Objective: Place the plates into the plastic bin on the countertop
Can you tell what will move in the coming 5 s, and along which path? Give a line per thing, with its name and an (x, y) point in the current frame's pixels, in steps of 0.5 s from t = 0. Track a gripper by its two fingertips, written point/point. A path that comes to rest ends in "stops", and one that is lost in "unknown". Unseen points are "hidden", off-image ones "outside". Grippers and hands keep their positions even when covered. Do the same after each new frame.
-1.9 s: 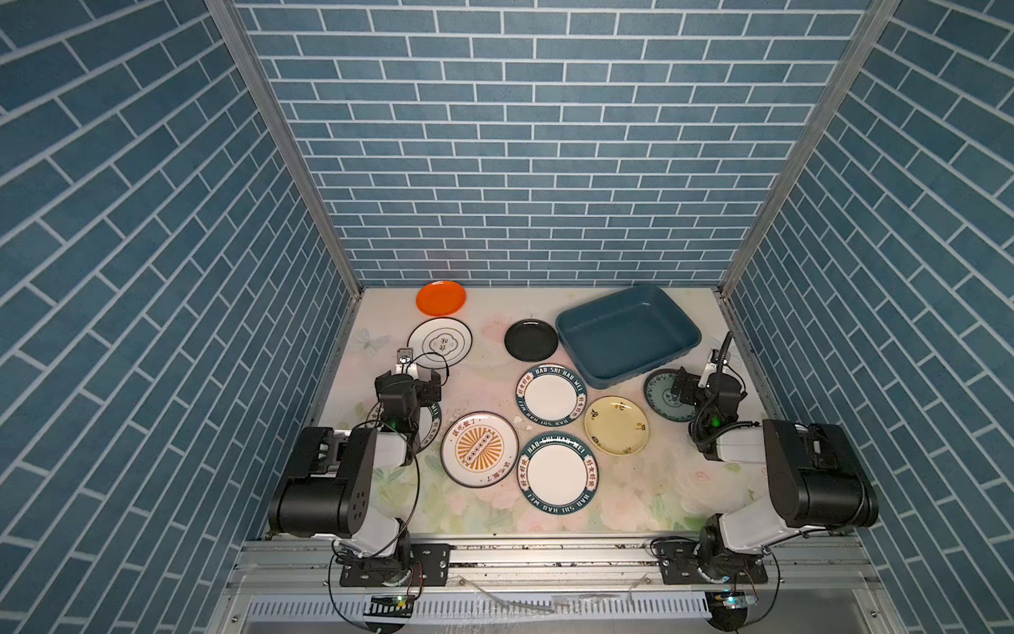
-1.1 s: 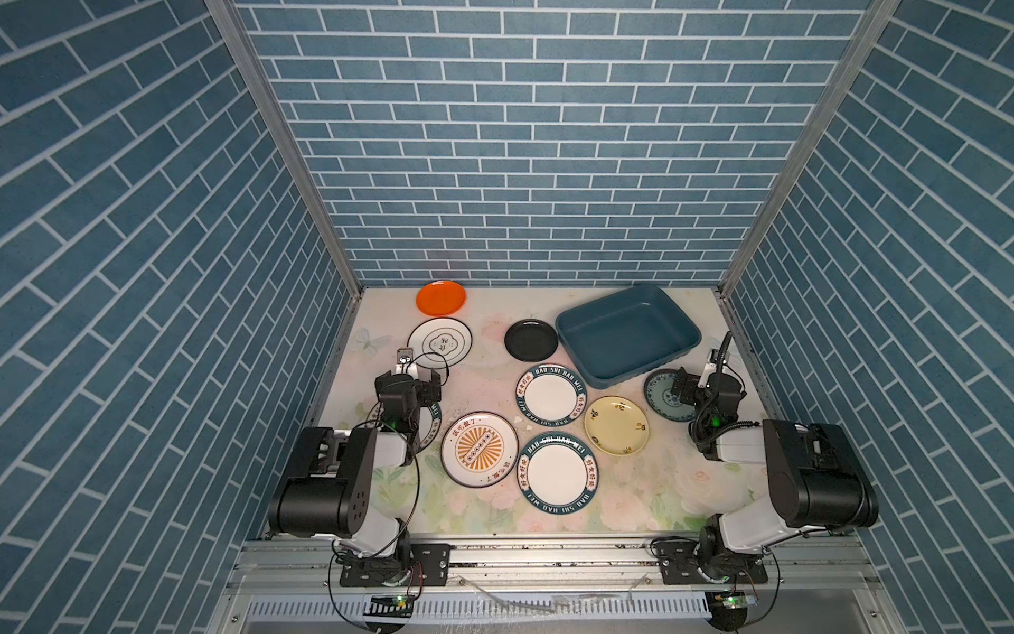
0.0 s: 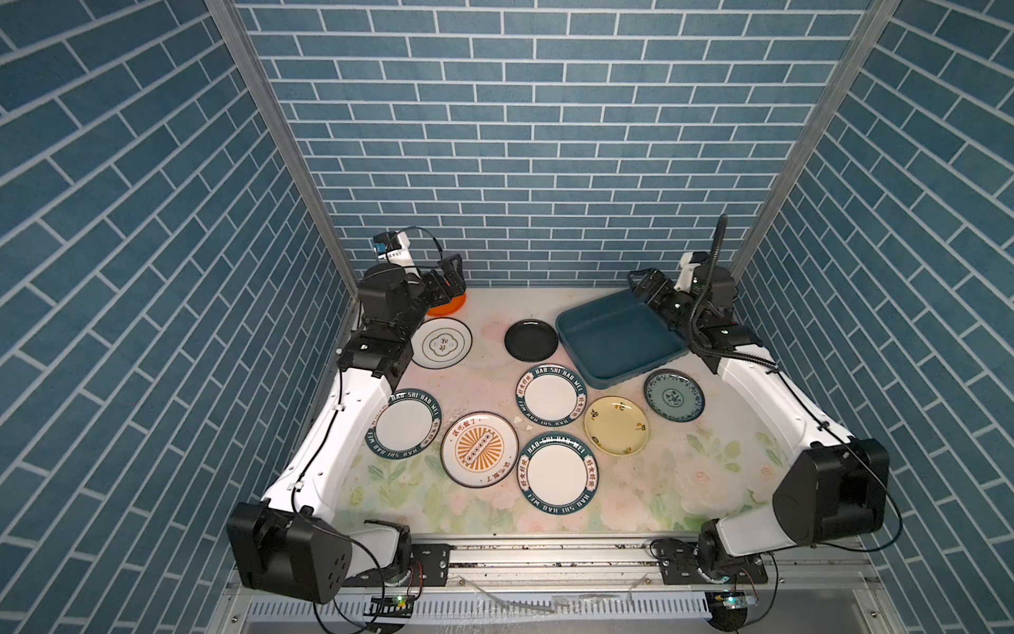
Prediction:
robot's left gripper: (421, 270)/(460, 258) (470, 295)/(495, 272) (463, 311)/(482, 285) (459, 348)/(487, 327) (436, 398)/(466, 373) (419, 451)/(441, 416) (406, 471)/(413, 434) (408, 475)/(410, 439) (408, 467)/(409, 438) (407, 459)/(406, 441) (406, 457)/(406, 449)
robot's right gripper: (633, 274)/(656, 295) (602, 246)/(617, 266) (603, 252)/(623, 275) (593, 284)/(622, 304) (579, 321)/(611, 330) (582, 336)/(613, 342) (569, 310)/(598, 317) (559, 299)/(586, 307) stops

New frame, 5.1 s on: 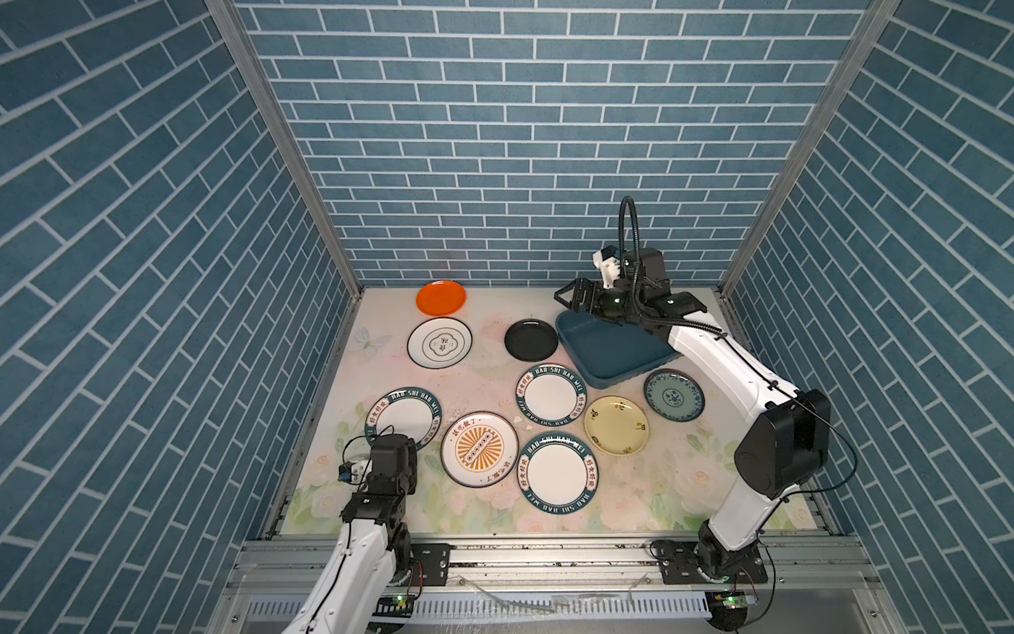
white plate with green lettered rim: (404, 420) (407, 415) (398, 395) (405, 379) (419, 358) (438, 337) (457, 323) (490, 313) (519, 307) stops
robot's left gripper: (406, 457)/(406, 451) (404, 446)/(404, 443) (395, 428)/(395, 426) (399, 411)/(399, 409) (409, 390)/(409, 387) (425, 368)/(425, 366) (440, 352)/(440, 350) (475, 335)/(475, 333) (496, 330)/(497, 328) stops
robot's right gripper: (556, 295)/(583, 305) (557, 296)/(584, 305) (554, 301)/(579, 310) (547, 308)/(568, 318) (546, 309)/(566, 318) (544, 312)/(565, 322) (543, 311)/(562, 321) (539, 302)/(558, 312) stops

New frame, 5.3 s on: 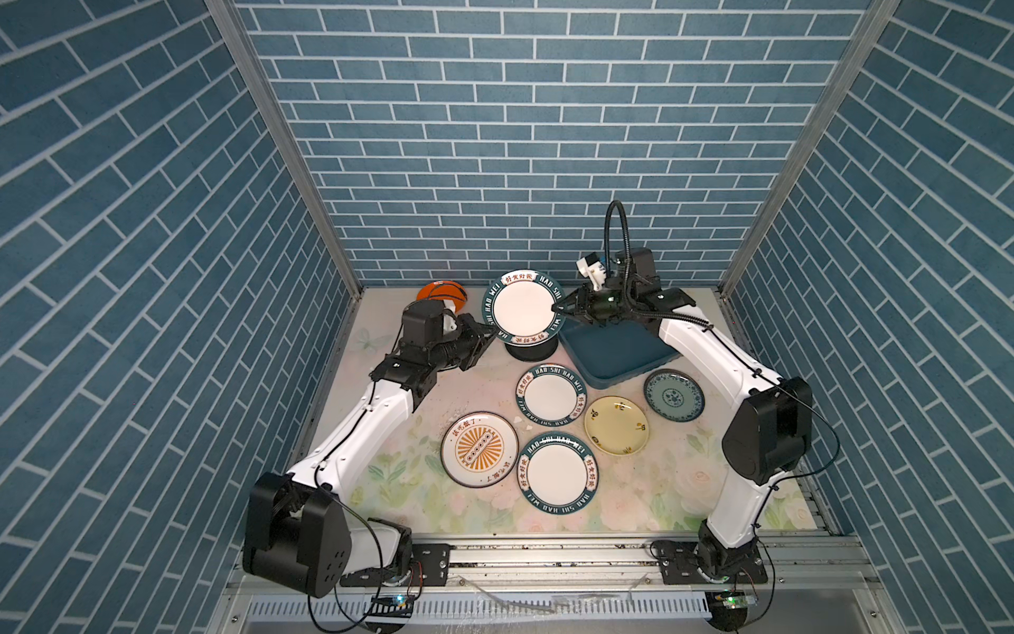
white plate with green lettered rim: (524, 307) (532, 311) (540, 315) (570, 316) (599, 317) (617, 321) (616, 330) (618, 331) stops
robot's left gripper: (497, 330)/(498, 328) (495, 335)/(500, 325) (486, 330)/(505, 306) (494, 326)/(516, 302) (520, 321)/(544, 303) (534, 320)/(559, 306) (554, 321)/(580, 310) (577, 329)/(601, 315) (577, 326)/(601, 312) (577, 326)/(601, 312) (571, 331)/(596, 317)
robot's right gripper: (552, 308)/(554, 309) (555, 309)/(556, 310) (568, 315)/(570, 316) (603, 316)/(604, 318) (628, 321)/(630, 323) (641, 327)/(642, 328) (639, 334)/(640, 335) (639, 336)/(640, 338) (639, 336)/(642, 339) (638, 336)/(647, 345) (640, 328)/(657, 342)

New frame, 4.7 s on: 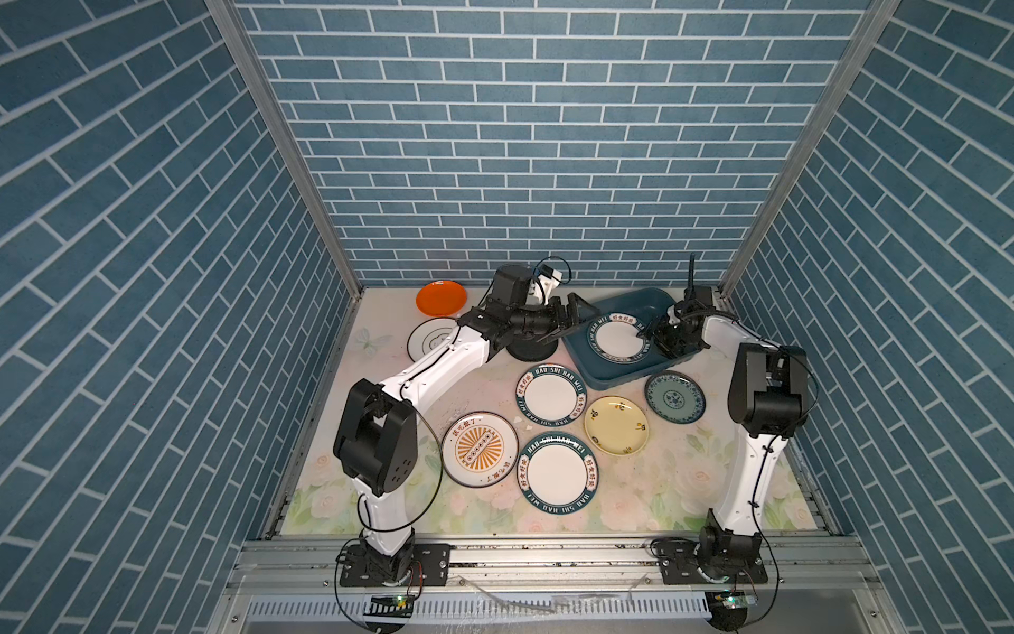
white plate with orange sunburst: (480, 449) (480, 449) (480, 449) (480, 449) (480, 449) (480, 449) (480, 449) (480, 447) (482, 439) (484, 431) (485, 406)
robot's left gripper: (575, 327)/(600, 313) (567, 335)/(593, 321) (520, 354)/(547, 336) (475, 407)/(504, 385) (444, 460)/(472, 432) (443, 484)/(470, 454) (451, 480)/(472, 454) (455, 475)/(468, 459) (460, 468)/(462, 465) (460, 454)/(461, 453) (460, 431)/(461, 429)
robot's right gripper: (638, 335)/(651, 347) (644, 314)/(661, 328) (637, 290)/(662, 307) (596, 301)/(622, 310) (574, 324)/(600, 330) (567, 325)/(592, 331) (565, 320)/(589, 327) stops

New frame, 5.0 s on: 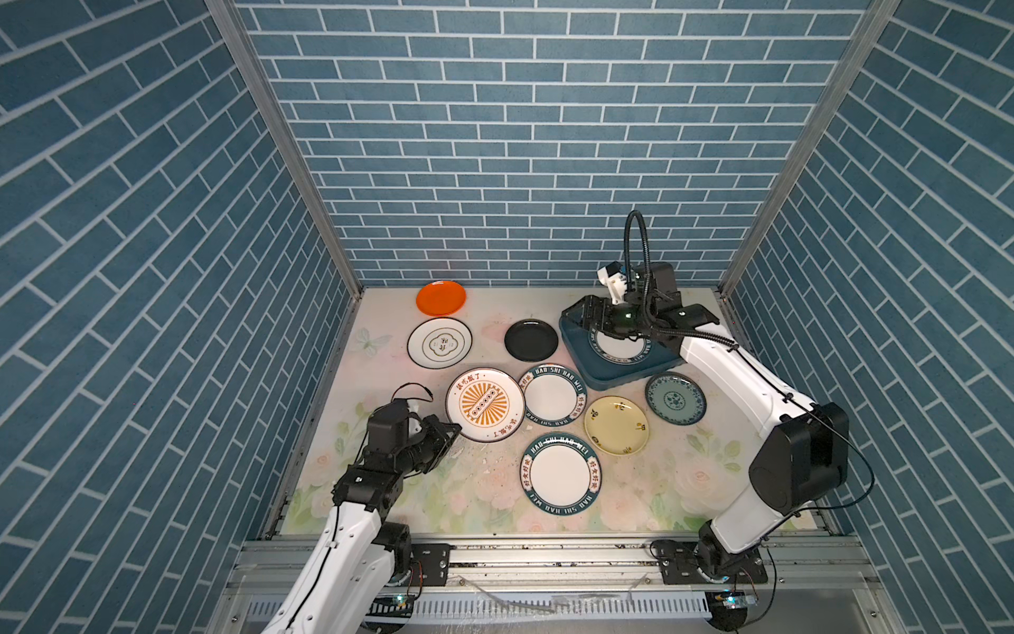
white plate with orange sunburst: (485, 404) (493, 382) (504, 361) (513, 344) (526, 331) (541, 320) (550, 316) (553, 315) (557, 317) (572, 318) (592, 314)
robot's left gripper: (460, 429)/(461, 427) (466, 406)/(467, 404) (475, 382)/(476, 381) (481, 366)/(482, 364) (496, 350)/(497, 348) (512, 334)/(513, 332) (517, 332)/(518, 330) (520, 331)/(521, 330) (517, 335)/(528, 319) (513, 333)/(530, 310) (512, 333)/(530, 310)
robot's right gripper: (563, 315)/(587, 323) (563, 314)/(587, 322) (563, 313)/(588, 322) (564, 313)/(589, 324) (563, 311)/(585, 322) (572, 315)/(587, 325) (581, 314)/(590, 320) (586, 316)/(587, 317) (590, 318)/(591, 319) (604, 321)/(605, 322) (623, 318)/(624, 319)

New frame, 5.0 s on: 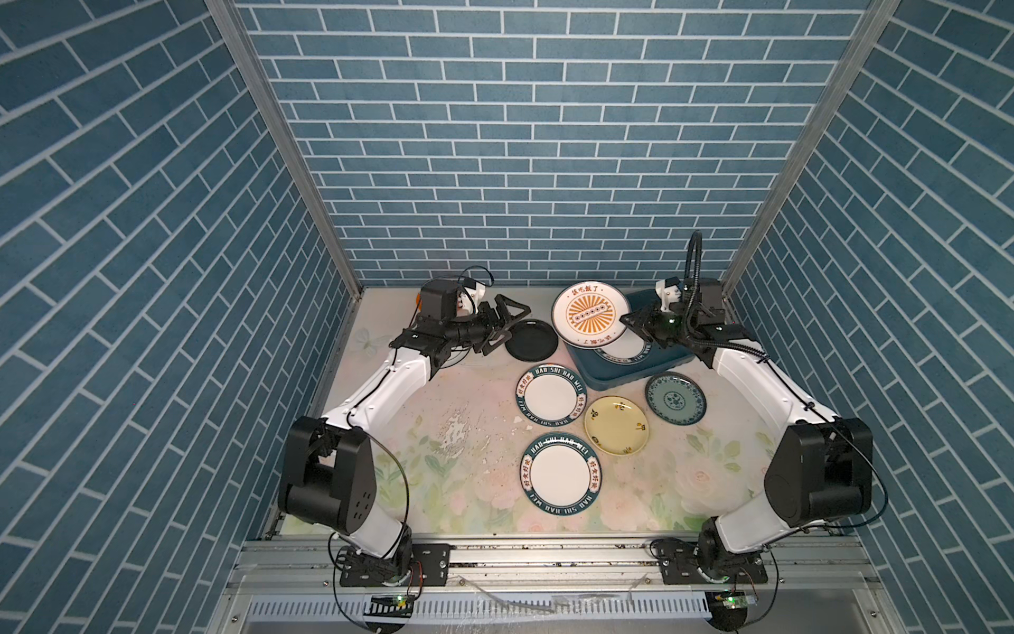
white plate with orange sunburst: (591, 314) (608, 320) (612, 329) (617, 333) stops
robot's left gripper: (512, 333)/(530, 310) (508, 331)/(527, 309) (499, 339)/(519, 317) (489, 343)/(510, 321) (486, 344)/(508, 321) (481, 347)/(504, 325) (480, 349)/(503, 326) (477, 353)/(501, 330) (474, 357)/(497, 334) (471, 362)/(495, 339) (467, 381)/(495, 362)
robot's right gripper: (622, 318)/(623, 319) (638, 324)/(639, 325) (641, 336)/(642, 337) (644, 336)/(645, 337) (645, 334)/(646, 335) (644, 337)/(645, 338) (644, 337)/(647, 339) (643, 337)/(650, 345) (640, 326)/(656, 341) (642, 308)/(664, 327) (630, 305)/(655, 321)

